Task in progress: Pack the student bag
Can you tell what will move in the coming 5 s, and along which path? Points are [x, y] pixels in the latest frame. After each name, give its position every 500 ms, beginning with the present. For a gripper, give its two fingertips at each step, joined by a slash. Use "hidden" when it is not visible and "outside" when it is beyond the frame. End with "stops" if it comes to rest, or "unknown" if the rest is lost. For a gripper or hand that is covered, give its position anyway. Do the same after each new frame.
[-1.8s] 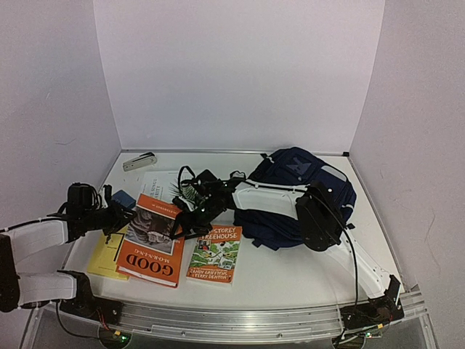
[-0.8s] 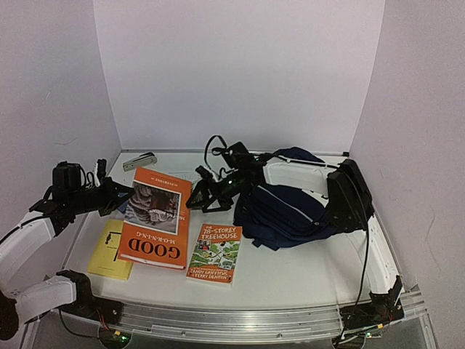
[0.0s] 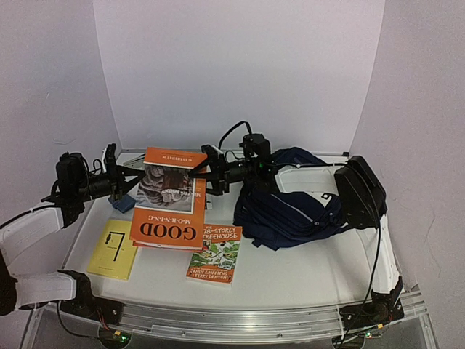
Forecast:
orange Good Morning book: [170, 198] [175, 194] [211, 150] [219, 147] [221, 147] [217, 153] [197, 151] [178, 167] [174, 173] [172, 176] [180, 182]
left gripper: [145, 173]/[140, 180] [151, 162]/[144, 178] [150, 164]/[148, 184] [177, 158]/[176, 179] [197, 157]/[191, 178] [200, 162]/[192, 181] [178, 160]/[170, 178] [161, 174]/[153, 188] [156, 180]/[149, 193] [154, 182]/[147, 195] [159, 187]/[151, 200]
right gripper: [189, 174]/[204, 189] [192, 174]/[207, 184] [233, 136]/[244, 149] [241, 135]/[252, 149] [244, 136]/[254, 151] [242, 138]/[253, 159] [268, 169]/[274, 174] [264, 206]/[277, 211] [264, 218]/[279, 225] [269, 220]/[283, 229] [277, 199]/[286, 205]

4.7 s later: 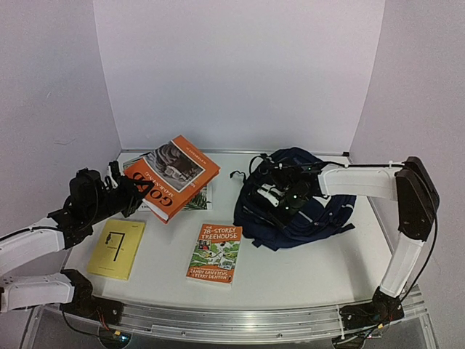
orange Good Morning book: [171, 177] [187, 186] [208, 195] [233, 187] [249, 181] [260, 182] [271, 182] [281, 180] [282, 182] [284, 181] [286, 180]
78-Storey Treehouse book: [215, 254] [215, 254] [215, 254] [215, 254] [214, 255] [212, 257] [210, 259] stops
navy backpack: [294, 199] [289, 195] [286, 191] [285, 189] [284, 188] [282, 189] [280, 190] [278, 190] [278, 190] [279, 189] [281, 184]
left gripper: [154, 183]/[146, 196] [164, 191]/[156, 203] [182, 197]/[174, 208] [210, 190]/[201, 201] [227, 183]/[218, 194] [237, 183]/[228, 193] [248, 182]/[238, 192] [256, 177]/[245, 190] [255, 172]/[241, 191] [253, 178]/[244, 191] [258, 177]/[246, 190]
right gripper: [273, 217]/[284, 227] [280, 183]/[287, 188] [283, 161]/[288, 166] [279, 159]/[285, 164] [276, 159]/[281, 163] [275, 158]/[279, 163] [273, 158]/[277, 162] [273, 156]/[277, 160] [276, 154]/[281, 158] [280, 152]/[284, 156] [290, 147]/[294, 152]

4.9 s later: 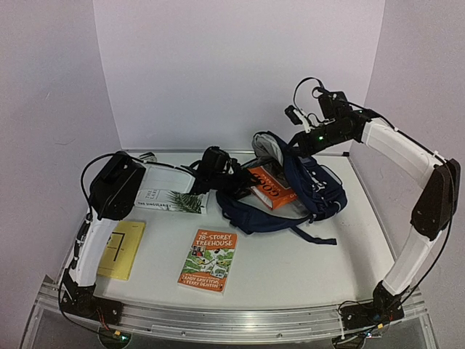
orange Good Morning book: [289, 182] [278, 177] [279, 180] [284, 180] hidden hidden hidden hidden hidden hidden hidden
white book with palm leaf: [172, 191] [173, 191] [173, 191] [173, 191] [174, 191] [174, 191] [176, 191] [184, 189] [194, 186] [194, 199] [194, 214]
navy backpack: [284, 186] [271, 180] [276, 188] [287, 187] [292, 185] [293, 185] [293, 185] [295, 186] stops
left gripper: [261, 181]/[251, 193] [251, 164]/[234, 181] [263, 163]/[246, 181] [224, 160]/[209, 179] [167, 163]/[153, 183] [144, 172]/[129, 191] [151, 181]/[135, 196] [158, 182]/[143, 196] [166, 183]/[152, 195] [166, 198]/[152, 213] [165, 216]/[152, 233]
right gripper: [288, 147]/[293, 153] [293, 146]/[296, 151] [287, 159]/[291, 163] [297, 166]/[302, 169] [278, 170]/[288, 174] [233, 182]/[248, 183] [213, 191]/[226, 195] [218, 193]/[230, 197] [226, 193]/[237, 197] [228, 204]/[238, 206] [228, 217]/[239, 217]

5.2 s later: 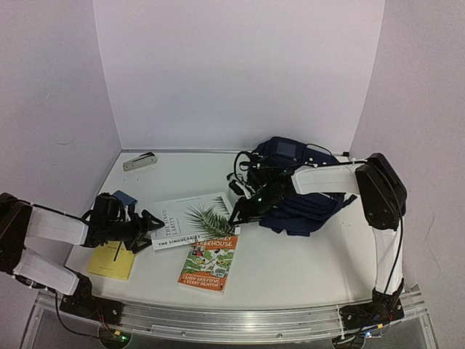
white book with palm leaf: [193, 221] [190, 216] [183, 204] [181, 200] [181, 199] [186, 192] [201, 185] [224, 181] [240, 177] [250, 175] [258, 176]
navy backpack: [297, 186] [297, 186] [297, 186] [297, 186] [297, 186] [289, 185] [286, 185] [286, 185] [284, 185] [281, 186] [279, 186]
left gripper: [164, 224]/[152, 243] [165, 213]/[150, 233] [157, 203]/[145, 219] [156, 200]/[144, 216] [156, 199]/[143, 216] [159, 193]/[146, 210] [173, 187]/[160, 205] [197, 182]/[186, 198] [216, 178]/[206, 194] [230, 178]/[220, 194] [243, 179]/[231, 195]
right gripper: [229, 222]/[240, 222] [230, 220]/[241, 220] [232, 216]/[243, 216] [258, 204]/[273, 208] [283, 201]/[297, 211] [275, 179]/[281, 184] [267, 158]/[273, 162] [267, 150]/[272, 155] [264, 148]/[270, 152] [261, 146]/[267, 151] [258, 146]/[264, 150]

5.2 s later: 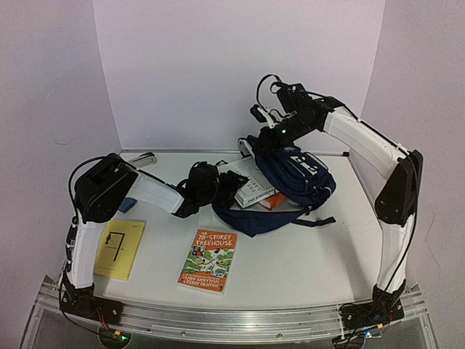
white book with palm leaf: [262, 177] [262, 177] [264, 178] [278, 175] hidden hidden hidden hidden hidden hidden hidden
left gripper: [248, 179]/[236, 196] [247, 179]/[233, 197] [246, 188]/[233, 200] [259, 182]/[249, 195] [246, 178]/[232, 192] [227, 174]/[211, 190] [209, 180]/[190, 196] [198, 212]/[180, 227] [191, 238]/[173, 253] [195, 243]/[179, 257] [206, 241]/[192, 252]
right gripper: [256, 145]/[262, 150] [256, 145]/[262, 150] [256, 145]/[262, 150] [254, 148]/[260, 152] [256, 158]/[262, 162] [259, 168]/[264, 172] [261, 183]/[267, 187] [256, 207]/[267, 210] [245, 244]/[262, 241] [235, 270]/[247, 266] [232, 263]/[241, 260]

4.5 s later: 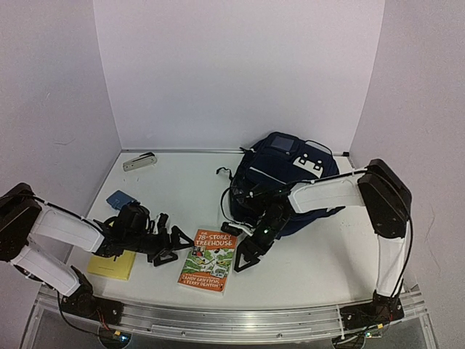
78-Storey Treehouse book: [209, 261] [211, 260] [212, 260] [213, 260] [216, 253] [219, 246] [221, 247] [223, 249] [224, 249] [220, 248] [216, 249]
left gripper: [194, 244]/[178, 257] [206, 241]/[192, 252] [206, 243]/[192, 253] [207, 246]/[193, 254] [210, 250]/[197, 258] [212, 254]/[201, 262] [209, 252]/[196, 259] [204, 247]/[188, 254] [195, 243]/[178, 252] [198, 246]/[179, 259] [201, 247]/[183, 258]
right gripper: [235, 270]/[247, 266] [232, 263]/[241, 260] [231, 263]/[241, 262] [229, 260]/[240, 260] [223, 243]/[234, 244] [217, 226]/[228, 229] [216, 224]/[226, 227] [217, 226]/[226, 229] [218, 227]/[226, 229] [215, 227]/[223, 228] [210, 222]/[220, 222]

